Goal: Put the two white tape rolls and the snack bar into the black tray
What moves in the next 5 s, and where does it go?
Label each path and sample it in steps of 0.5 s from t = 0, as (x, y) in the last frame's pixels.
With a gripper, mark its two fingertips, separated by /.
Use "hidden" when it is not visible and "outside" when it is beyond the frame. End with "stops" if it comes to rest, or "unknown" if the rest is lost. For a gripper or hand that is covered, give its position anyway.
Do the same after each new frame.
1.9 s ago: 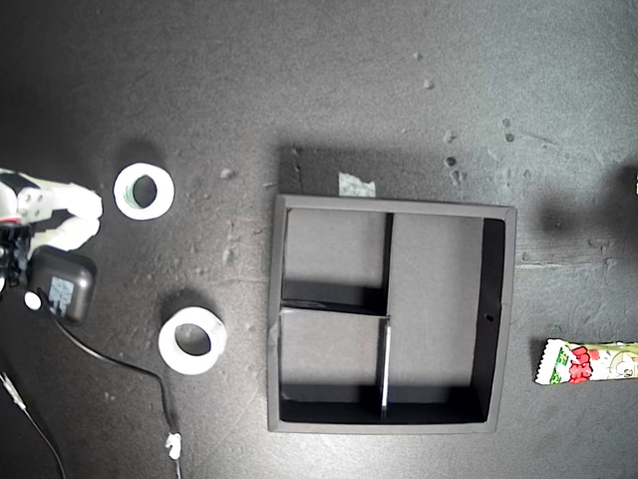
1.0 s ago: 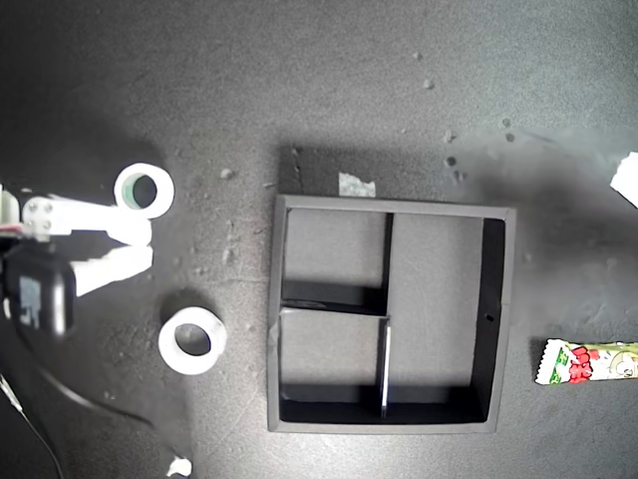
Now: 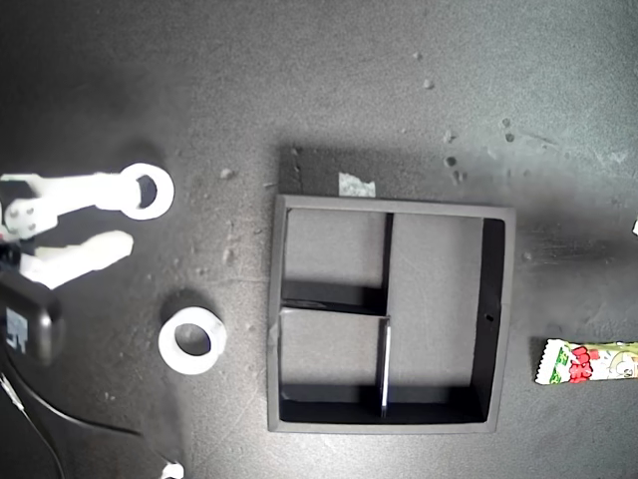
white tape roll with green core: (144, 191) (144, 191) (144, 191) (144, 191) (135, 184) (135, 184) (150, 185) (181, 207) (221, 242) (269, 277) (330, 312)
green wrapped snack bar: (626, 360) (626, 360) (626, 360) (626, 360) (626, 360) (626, 360) (629, 353) (621, 346) (605, 340) (576, 329) (525, 309)
left gripper: (138, 194)/(131, 242) (124, 207)/(110, 263) (133, 206)/(119, 263) (143, 192)/(128, 248) (135, 184)/(124, 231) (133, 182)/(126, 208) (150, 185)/(149, 216) (180, 208)/(181, 241) (220, 245)/(217, 276) (270, 280)/(265, 310) (336, 315)/(329, 341)
right gripper: (634, 229)/(636, 289) (597, 245)/(614, 316) (617, 267)/(627, 341) (622, 283)/(636, 361) outside outside (620, 311)/(628, 364) (606, 318)/(619, 361) (584, 329)/(603, 356) (548, 331)/(571, 346) (493, 316)/(517, 330)

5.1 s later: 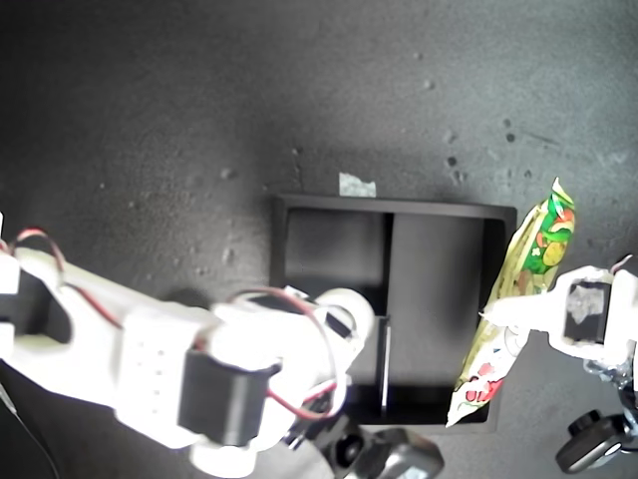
white tape roll with green core: (342, 319) (332, 337) (329, 370) (329, 370) (329, 370) (329, 370) (329, 370) (329, 370) (329, 370) (327, 368) (324, 363)
translucent white tape roll: hidden (192, 340) (192, 340) hidden (192, 340) (192, 340) (208, 332) (247, 310) (286, 289) (313, 264) (332, 238)
green wrapped snack bar: (514, 305) (502, 293) (487, 294) (464, 299) (450, 301) stops
left gripper: (349, 322)/(342, 347) (339, 337)/(332, 363) (349, 339)/(334, 397) (254, 246)/(236, 309) (137, 227)/(123, 292) (169, 329)/(149, 384) (209, 335)/(185, 389) (252, 313)/(234, 359) (295, 291)/(283, 329) (327, 268)/(315, 301) (351, 245)/(337, 274)
right gripper: (482, 313)/(506, 326) (473, 299)/(496, 313) (459, 302)/(482, 314) (449, 322)/(478, 329) (467, 291)/(504, 310) (528, 202)/(562, 251) (552, 216)/(579, 265) outside outside outside (616, 245)/(620, 261)

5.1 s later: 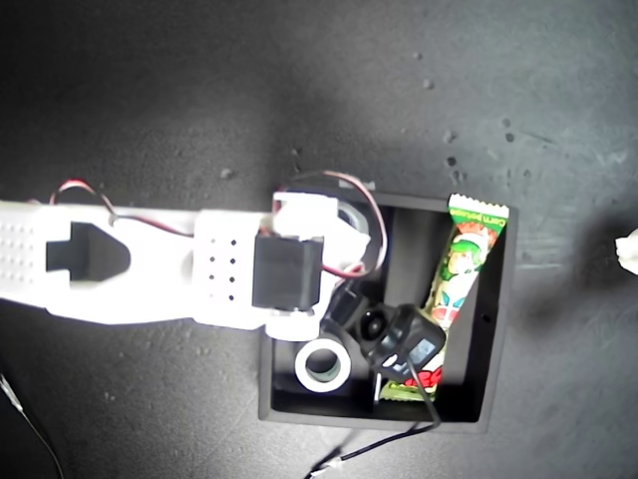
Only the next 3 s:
left gripper: (356, 241)/(341, 268) (339, 221)/(319, 263) (233, 190)/(219, 223) (124, 196)/(120, 221) (112, 224)/(108, 245) (106, 223)/(103, 244) (101, 223)/(98, 243)
right gripper: (616, 245)/(620, 261) (609, 233)/(611, 248) (617, 221)/(617, 238) (627, 220)/(626, 237) stops

